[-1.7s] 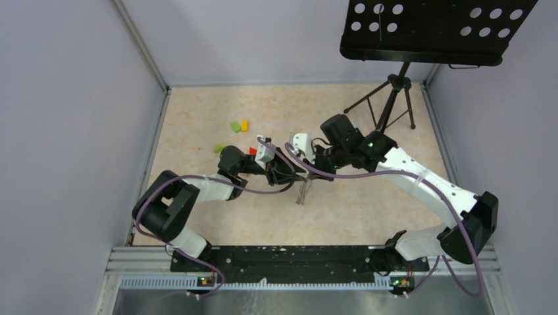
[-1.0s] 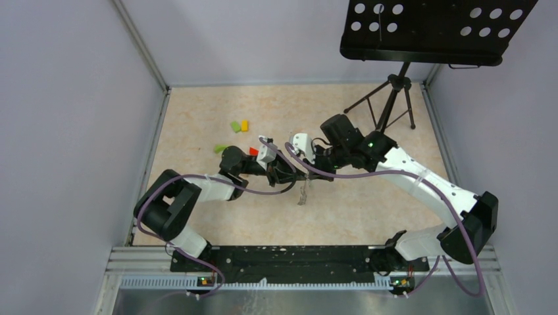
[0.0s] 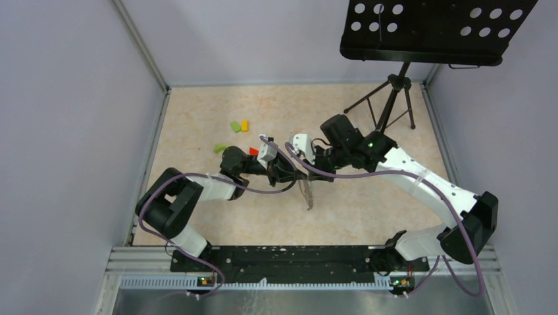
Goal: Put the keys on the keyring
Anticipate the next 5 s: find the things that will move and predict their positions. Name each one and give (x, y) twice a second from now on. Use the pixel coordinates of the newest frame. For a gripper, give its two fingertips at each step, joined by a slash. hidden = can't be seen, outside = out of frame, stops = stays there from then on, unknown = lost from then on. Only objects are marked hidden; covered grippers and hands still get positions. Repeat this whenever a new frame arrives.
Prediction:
metal keyring with keys: (307, 192) (305, 194) (302, 195) (301, 194) (299, 197) (298, 201) (297, 203) (298, 205) (302, 207) (302, 203) (301, 198)
left gripper: (308, 177)/(307, 179) (307, 178)/(306, 181) (306, 180)/(305, 182) (305, 181)/(304, 183) (305, 183)/(304, 185) (304, 184)/(303, 186) (303, 186)/(302, 188) (303, 189)/(302, 191) (303, 190)/(302, 192) (303, 185)/(302, 186) (303, 179)/(302, 181)
right gripper: (309, 178)/(310, 180) (308, 180)/(309, 182) (307, 181)/(308, 184) (306, 183)/(307, 185) (306, 185)/(306, 188) (305, 187)/(306, 189) (304, 188)/(304, 191) (304, 185)/(304, 190) (304, 179)/(304, 186) stops

